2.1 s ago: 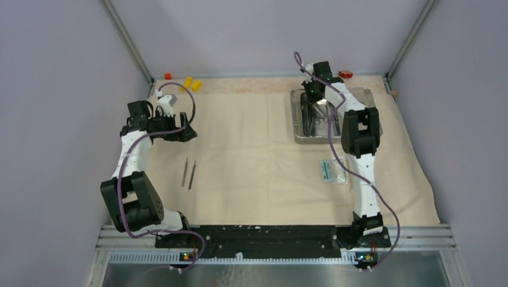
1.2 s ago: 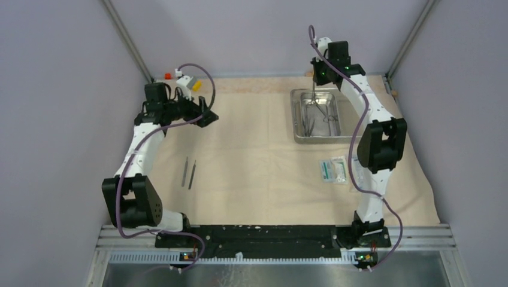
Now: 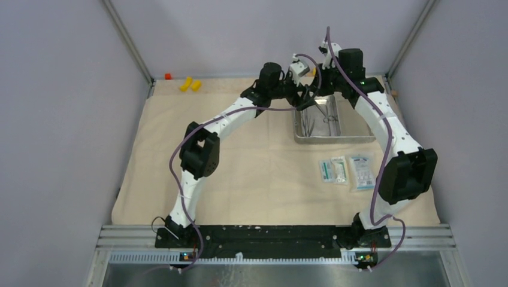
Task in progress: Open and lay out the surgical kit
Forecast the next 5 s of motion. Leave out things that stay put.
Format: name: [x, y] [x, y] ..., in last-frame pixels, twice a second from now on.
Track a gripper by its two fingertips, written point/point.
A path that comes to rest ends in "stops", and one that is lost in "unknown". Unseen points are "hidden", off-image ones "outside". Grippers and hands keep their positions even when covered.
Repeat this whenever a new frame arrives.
metal tweezers: [314, 98] [314, 105] [313, 115] stops
robot's left gripper: [305, 89]/[315, 102] [308, 92]/[312, 97] [304, 95]/[308, 101] [274, 99]/[283, 109] [269, 105]/[278, 116] [267, 104]/[277, 116] [264, 102]/[275, 115] [258, 95]/[271, 110] [259, 98]/[272, 112] stops
robot's right gripper: [309, 88]/[309, 88] [309, 88]/[309, 88] [310, 94]/[312, 93] [308, 116]/[318, 113] [309, 123]/[318, 121] [311, 125]/[316, 124] [313, 111]/[314, 110] [317, 103]/[319, 102] [315, 114]/[316, 114] stops

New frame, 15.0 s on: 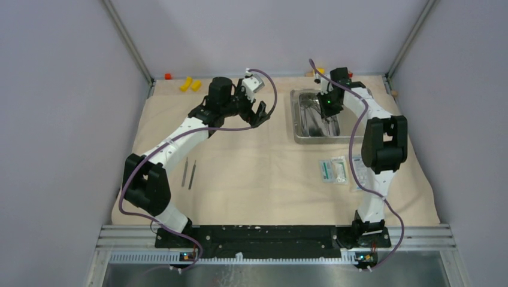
metal tweezers: [313, 117] [312, 117] [312, 118] [311, 118] [312, 118] [313, 118] [315, 118] [318, 118] [320, 117] [307, 112] [280, 119]
robot's left gripper: [257, 101]/[270, 116] [257, 101]/[270, 116] [257, 101]/[270, 116] [257, 101]/[270, 116] [257, 101]/[270, 116] [257, 101]/[270, 116] [257, 102]/[270, 117] [257, 102]/[270, 117] [255, 101]/[269, 116] [258, 96]/[272, 108] [263, 102]/[276, 105]
robot's right gripper: [323, 118]/[325, 117] [325, 119]/[327, 118] [327, 114]/[329, 114] [326, 111]/[328, 110] [323, 116]/[328, 114] [317, 124]/[324, 122] [315, 122]/[322, 120] [318, 121]/[320, 120] [318, 114]/[319, 114] [307, 100]/[308, 100] [277, 112]/[277, 112]

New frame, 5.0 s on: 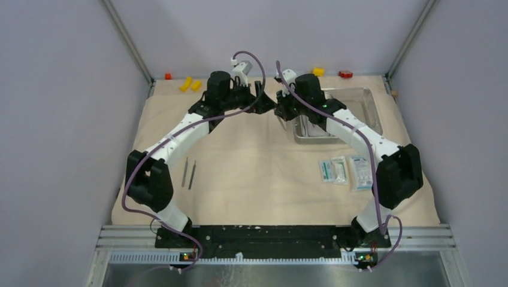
metal tweezers: [280, 119] [279, 117] [279, 117] [280, 119] [279, 122] [277, 125] [270, 132] [266, 136] [266, 137] [268, 134] [269, 126]
robot's left gripper: [263, 102]/[277, 104] [268, 109]/[278, 107] [263, 101]/[270, 99] [268, 106]/[275, 103] [275, 106]/[276, 106] [276, 108]/[276, 108] [271, 116]/[271, 116] [269, 122]/[269, 122] [269, 121]/[269, 121] [267, 114]/[269, 122] [258, 107]/[270, 112]
robot's right gripper: [276, 112]/[276, 111] [277, 110]/[278, 110] [277, 114]/[277, 114] [276, 115]/[277, 115] [275, 118]/[276, 118] [272, 123]/[277, 119] [270, 143]/[277, 133] [266, 146]/[268, 139] [266, 147]/[266, 145] [266, 145]/[266, 144] [269, 130]/[270, 129]

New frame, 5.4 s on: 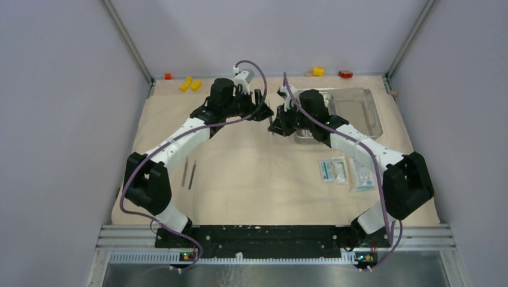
metal tweezers: [271, 121] [272, 120] [272, 120] [269, 122] [260, 140] [249, 162] [245, 170] [245, 170] [246, 169] [246, 165] [249, 150]
robot's left gripper: [262, 111]/[273, 113] [270, 114]/[275, 114] [273, 114]/[274, 114] [269, 113]/[271, 113] [250, 133]/[253, 134] [231, 157]/[233, 158] [239, 160]/[249, 165] [243, 165]/[251, 170] [246, 167]/[249, 170] [248, 169]/[248, 169] [250, 147]/[250, 147]
robot's right gripper: [269, 128]/[270, 128] [271, 128]/[272, 127] [271, 128]/[272, 128] [268, 130]/[273, 127] [272, 134]/[278, 129] [282, 129]/[288, 123] [283, 130]/[289, 125] [290, 125]/[296, 120] stops

